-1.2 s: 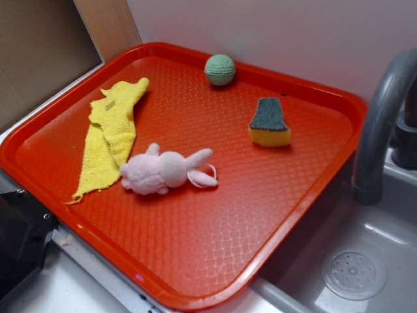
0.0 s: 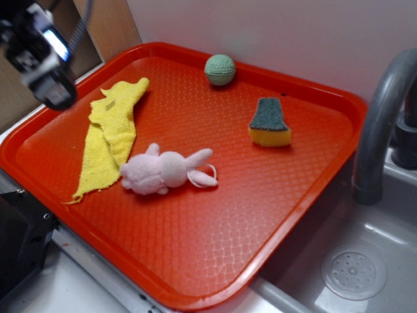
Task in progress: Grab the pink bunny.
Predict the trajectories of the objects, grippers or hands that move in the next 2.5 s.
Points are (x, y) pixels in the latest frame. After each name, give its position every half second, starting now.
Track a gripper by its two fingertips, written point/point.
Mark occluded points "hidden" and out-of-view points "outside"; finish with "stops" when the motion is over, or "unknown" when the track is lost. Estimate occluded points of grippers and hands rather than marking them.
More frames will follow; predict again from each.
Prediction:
pink plush bunny: (164, 171) (164, 171) (165, 174) (174, 179) (143, 108) (109, 36)
robot's right gripper: (72, 46)/(82, 74) (123, 94)/(136, 133) (152, 136)/(166, 177) (173, 171)/(179, 204) (143, 132)/(154, 154) (87, 15)/(114, 24)

